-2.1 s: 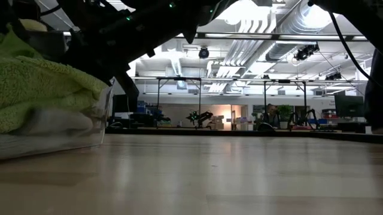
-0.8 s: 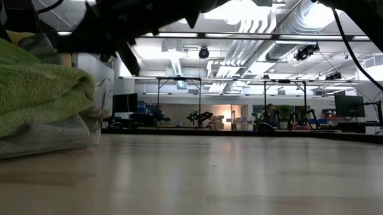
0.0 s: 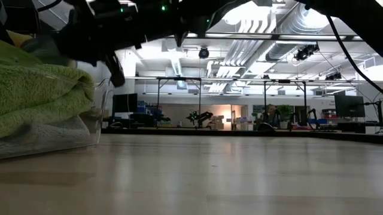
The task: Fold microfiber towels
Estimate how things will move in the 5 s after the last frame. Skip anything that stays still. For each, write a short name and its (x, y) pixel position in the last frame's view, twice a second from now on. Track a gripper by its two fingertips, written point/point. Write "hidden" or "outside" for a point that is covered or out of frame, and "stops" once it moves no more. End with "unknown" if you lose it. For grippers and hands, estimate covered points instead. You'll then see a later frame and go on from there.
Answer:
dark gray towel: (34, 54) (31, 57) (31, 58) (31, 58) (31, 58) (33, 62) (33, 66) (30, 62) stops
yellow towel: (13, 42) (12, 44) (8, 39) (8, 42) (9, 45) (14, 49) (16, 51) (14, 48) stops
teal towel: hidden hidden (14, 26) (14, 32) (14, 35) (15, 40) (16, 45) (15, 39) stops
robot's left gripper: (24, 83)/(15, 61) (22, 70)/(10, 46) outside (11, 54)/outside (20, 64)/(2, 46) (32, 65)/(15, 45) (37, 36)/(15, 11) (21, 43)/outside outside outside (63, 13)/(63, 13)
robot's right gripper: (39, 47)/(39, 47) (35, 59)/(35, 59) (36, 60)/(36, 60) (42, 55)/(42, 55) (41, 25)/(41, 25) (35, 57)/(35, 57) (38, 71)/(38, 71) (68, 37)/(68, 37) (127, 66)/(127, 66) (152, 93)/(152, 93) (218, 53)/(218, 53)

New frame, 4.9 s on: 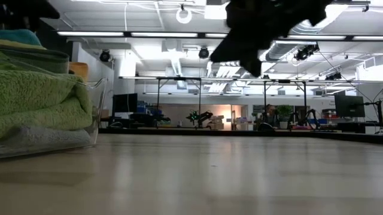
light gray towel: (38, 140) (38, 140) (38, 140) (38, 140) (38, 140) (38, 140) (38, 140) (38, 140) (36, 139) (31, 138) (31, 138)
dark gray towel: (30, 62) (30, 62) (30, 62) (30, 62) (30, 62) (30, 62) (30, 62) (30, 62) (20, 62) (15, 62) (13, 61)
yellow towel: (14, 48) (14, 48) (14, 48) (14, 48) (14, 48) (14, 48) (14, 48) (14, 48) (7, 47) (4, 48) (2, 47)
teal towel: (15, 39) (15, 39) (15, 39) (15, 39) (15, 39) (15, 39) (15, 39) (14, 39) hidden (1, 39) hidden
orange towel: (74, 73) (74, 73) (74, 73) (74, 73) (74, 73) (74, 73) (74, 73) (74, 73) (52, 64) (51, 67) (49, 67)
robot's left gripper: (56, 17)/(56, 17) outside outside outside (88, 16)/(88, 16) (19, 39)/(19, 39) outside outside outside outside outside
robot's right gripper: (208, 63)/(208, 63) (237, 41)/(237, 41) (234, 26)/(234, 26) (231, 22)/(231, 22) (228, 22)/(228, 22) (184, 41)/(184, 41) (150, 52)/(150, 52) (122, 34)/(122, 34) (114, 20)/(114, 20) (114, 20)/(114, 20) (110, 12)/(110, 12)

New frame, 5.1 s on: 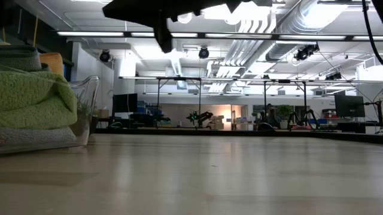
orange towel: (48, 67) (48, 67) (48, 67) (41, 69) stops
robot's left gripper: outside (17, 4)/(17, 4) (42, 52)/(42, 52) (15, 65)/(15, 65) (19, 70)/(19, 70) (41, 26)/(41, 26) (99, 15)/(99, 15) outside outside outside outside
robot's right gripper: (106, 12)/(106, 12) (127, 23)/(127, 23) outside outside outside (194, 6)/(194, 6) (233, 36)/(233, 36) outside outside outside outside

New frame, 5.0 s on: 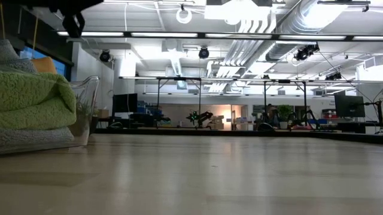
robot's left gripper: outside (91, 15)/(91, 15) (96, 35)/(96, 35) (93, 44)/(93, 44) (94, 44)/(94, 44) (94, 45)/(94, 45) (94, 45)/(94, 45) (94, 45)/(94, 45) (93, 44)/(93, 44) (79, 33)/(79, 33) (79, 34)/(79, 34)
robot's right gripper: outside outside outside outside (307, 3)/(307, 3) (311, 41)/(311, 41) (312, 48)/(312, 48) stops

